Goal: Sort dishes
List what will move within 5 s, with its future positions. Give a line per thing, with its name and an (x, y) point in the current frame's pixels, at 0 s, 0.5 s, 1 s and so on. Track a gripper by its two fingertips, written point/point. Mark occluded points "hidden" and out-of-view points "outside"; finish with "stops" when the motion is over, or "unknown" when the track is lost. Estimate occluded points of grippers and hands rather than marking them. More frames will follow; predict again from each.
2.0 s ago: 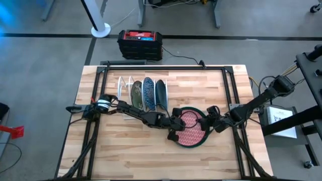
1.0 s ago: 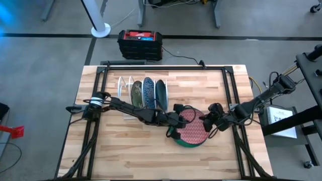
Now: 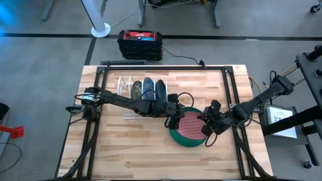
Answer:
pink patterned plate: (192, 125) (191, 121) (191, 118) (191, 117) (189, 111) (187, 106) (186, 103) (187, 102) (188, 102) (186, 103) (184, 104)
robot's left gripper: (185, 106)/(185, 115) (186, 111)/(185, 118) (186, 113)/(186, 113) (187, 112)/(187, 113) (187, 112)/(187, 112) (181, 102)/(181, 102) (179, 95)/(179, 95) (178, 91)/(178, 91) (179, 92)/(179, 92) (176, 97)/(176, 97) (175, 97)/(175, 97)
robot's right gripper: (198, 116)/(198, 116) (197, 113)/(197, 113) (197, 112)/(197, 111) (198, 112)/(200, 108) (203, 113)/(205, 108) (207, 127)/(209, 120) (196, 133)/(199, 129) (188, 135)/(193, 130) (180, 131)/(184, 126) (177, 118)/(179, 115) (178, 116)/(179, 115)

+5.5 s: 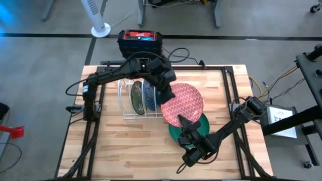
pink patterned plate: (182, 105) (182, 105) (181, 105) (182, 104) (183, 103) (172, 104) (154, 105) (136, 105) (129, 105) (129, 103) (129, 102)
robot's left gripper: (173, 94)/(174, 98) (172, 92)/(170, 101) (170, 90)/(167, 99) (171, 79)/(167, 92) (163, 60)/(160, 76) (165, 41)/(165, 57) (137, 3)/(148, 21) outside/(134, 9) outside/(136, 10) outside/(139, 13) outside/(139, 14)
robot's right gripper: (178, 116)/(178, 116) (178, 116)/(178, 116) (178, 117)/(179, 117) (178, 117)/(179, 117) (184, 109)/(184, 109) (178, 108)/(179, 108) (156, 111)/(156, 111) (137, 113)/(137, 113) (131, 112)/(131, 112) (130, 109)/(130, 109) (128, 108)/(128, 107)

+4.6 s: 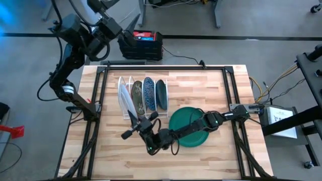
white wire dish rack: (143, 99) (143, 99) (143, 99) (143, 99) (143, 99) (144, 99) (145, 99) (148, 98) stops
olive floral plate: (137, 98) (137, 98) (137, 98) (137, 98) (138, 98) (139, 97) (139, 97) (142, 97) stops
blue patterned plate: (149, 94) (149, 94) (149, 94) (149, 94) (149, 94) (150, 94) (151, 94) (153, 93) stops
dark teal plate: (161, 95) (161, 95) (161, 95) (161, 95) (161, 95) (163, 94) (163, 94) (166, 93) stops
robot's left gripper: outside/(139, 14) outside/(139, 15) outside/(140, 15) (135, 1)/(147, 18) outside/(145, 14) outside/(143, 11) stops
robot's right gripper: (130, 109)/(130, 108) (128, 107)/(128, 107) (130, 106)/(130, 106) (130, 106)/(130, 106) (130, 104)/(131, 104) (131, 102)/(131, 102) (131, 101)/(132, 101) (132, 100)/(132, 100) stops

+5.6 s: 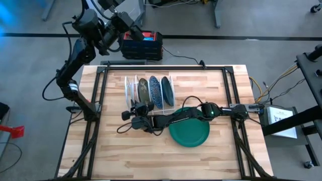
robot's right gripper: (132, 99)/(133, 99) (130, 102)/(133, 100) (129, 105)/(134, 103) (130, 109)/(134, 108) (130, 110)/(134, 109) (132, 114)/(136, 113) (134, 125)/(137, 124) (129, 115)/(130, 115) (131, 108)/(131, 108) (133, 108)/(133, 108) (135, 107)/(135, 107)

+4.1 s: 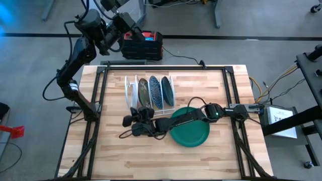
robot's left gripper: outside/(145, 13) outside/(145, 13) outside/(145, 13) (136, 2)/(147, 18) (139, 26)/(145, 40) (134, 56)/(134, 57) (128, 79)/(128, 79) (126, 92)/(126, 92) (120, 97)/(120, 97) (114, 99)/(114, 99) (115, 100)/(115, 100)
robot's right gripper: (131, 108)/(131, 108) (134, 108)/(134, 108) (135, 108)/(135, 108) (141, 122)/(141, 122) (161, 127)/(161, 127) (174, 124)/(174, 124) (183, 120)/(183, 120) (190, 118)/(190, 118) (186, 117)/(186, 117) (185, 138)/(185, 137) (183, 144)/(184, 137)

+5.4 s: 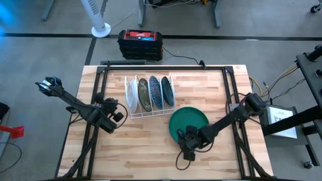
green plate: (189, 127) (189, 126) (187, 125) (179, 120) (169, 104) (158, 92) (149, 87) (143, 82) (142, 82) stops
robot's left gripper: (117, 100)/(117, 100) (121, 99)/(121, 99) (119, 98)/(119, 98) (117, 96)/(117, 96) (117, 96)/(117, 96) (117, 95)/(117, 95) stops
robot's right gripper: (184, 149)/(185, 142) (184, 147)/(184, 143) (184, 144)/(184, 144) (180, 140)/(180, 140) (172, 125)/(172, 125) (166, 113)/(166, 113) (154, 111)/(154, 111) (150, 99)/(150, 99) (147, 95)/(147, 95) (144, 96)/(144, 96) (143, 96)/(143, 96)

